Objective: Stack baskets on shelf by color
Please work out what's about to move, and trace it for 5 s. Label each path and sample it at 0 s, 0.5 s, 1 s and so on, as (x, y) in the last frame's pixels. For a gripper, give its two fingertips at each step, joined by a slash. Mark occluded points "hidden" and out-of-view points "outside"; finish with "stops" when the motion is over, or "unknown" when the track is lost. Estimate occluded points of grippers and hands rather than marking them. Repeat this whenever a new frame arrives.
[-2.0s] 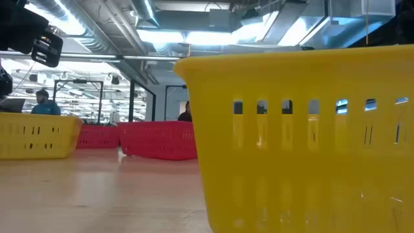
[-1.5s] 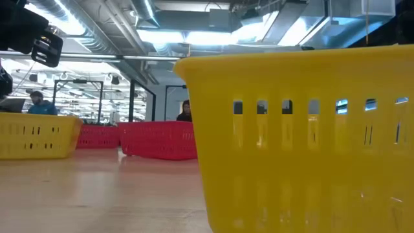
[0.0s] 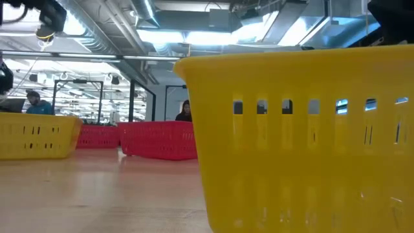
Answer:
red plastic basket: (163, 140) (163, 140) (163, 140) (163, 140) (163, 140) (163, 140) (163, 140) (163, 140) (163, 140) (160, 138) (162, 116)
robot's left gripper: outside outside (120, 16)/(120, 16) (133, 47)/(133, 47) (135, 65)/(135, 65) (138, 68)/(138, 66) (150, 79)/(146, 77) (150, 113)/(144, 113) (151, 122)/(145, 122) (153, 142)/(147, 144) (168, 116)/(168, 116)
robot's right gripper: (368, 8)/(367, 9) outside outside outside stops

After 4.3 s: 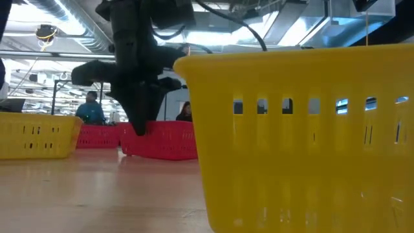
red plastic basket: (163, 140) (157, 135) (169, 87) (169, 89) (168, 108) (168, 116) (169, 122) (169, 122) (169, 122) (166, 122) (166, 122)
robot's left gripper: (151, 135)/(145, 136) (158, 137)/(157, 137) (190, 81)/(190, 81) (196, 86)/(196, 86) (190, 104)/(190, 104) (191, 113)/(192, 113) (193, 107)/(197, 106) (205, 105)/(208, 104) (200, 116)/(200, 116) (196, 114)/(196, 114) (214, 64)/(214, 64)

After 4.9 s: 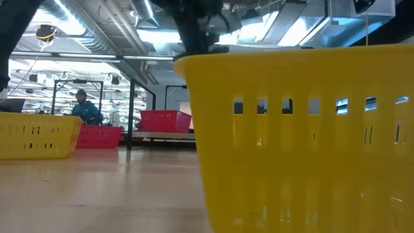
yellow plastic basket: (283, 138) (283, 138) (283, 138) (283, 138) (283, 138) (283, 138) (283, 138) (278, 130) hidden hidden hidden
robot's left gripper: (211, 77)/(211, 77) (206, 19)/(206, 19) outside outside outside outside outside outside outside outside outside
robot's right gripper: outside outside (350, 30)/(350, 31) (328, 63)/(331, 66) (310, 111)/(315, 111) (306, 127)/(310, 127) (295, 139)/(300, 139) (289, 133)/(289, 133) (251, 90)/(251, 90) (232, 93)/(232, 93) (226, 111)/(226, 111)

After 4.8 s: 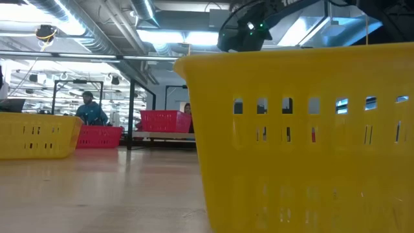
robot's right gripper: (229, 104)/(229, 104) (229, 119)/(229, 119) (226, 117)/(228, 118) (233, 102)/(236, 103) (246, 48)/(247, 50) (307, 10)/(307, 12) (395, 26)/(395, 26) outside/(411, 71) (410, 112)/(411, 117) (392, 116)/(394, 119) (391, 120)/(393, 123)

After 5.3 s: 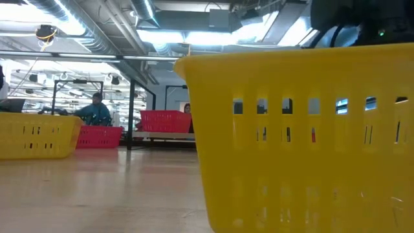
blue plastic basket: (388, 136) (388, 135) (369, 87) (336, 61) (304, 34) hidden (257, 102) (252, 110) (253, 114) (254, 118) (255, 122)
robot's right gripper: (395, 136)/(396, 137) (379, 148)/(379, 148) (354, 71)/(354, 71) (330, 33)/(330, 33) (293, 28)/(293, 28) (257, 66)/(257, 66) (254, 105)/(254, 105) (249, 113)/(249, 113) (249, 113)/(249, 113) (255, 85)/(254, 85) (263, 25)/(262, 28)

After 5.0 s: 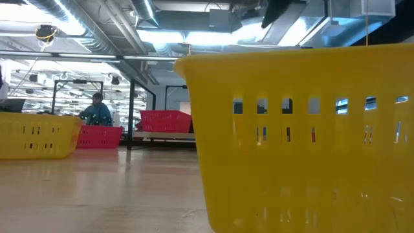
yellow plastic basket: (35, 136) (35, 136) (35, 136) (35, 136) (35, 136) (38, 129) (62, 92) (86, 56) (119, 46) (159, 53) (198, 60)
robot's left gripper: outside (92, 13)/(97, 7) (81, 59)/(84, 59) (34, 90)/(35, 93) (25, 111)/(24, 115) (33, 133)/(31, 138) (45, 128)/(44, 128) (80, 52)/(80, 52) (131, 7)/(131, 7) (174, 10)/(174, 10) (210, 42)/(210, 42)
robot's right gripper: (263, 25)/(262, 28) (270, 5)/(268, 8) outside outside outside outside outside outside outside outside outside

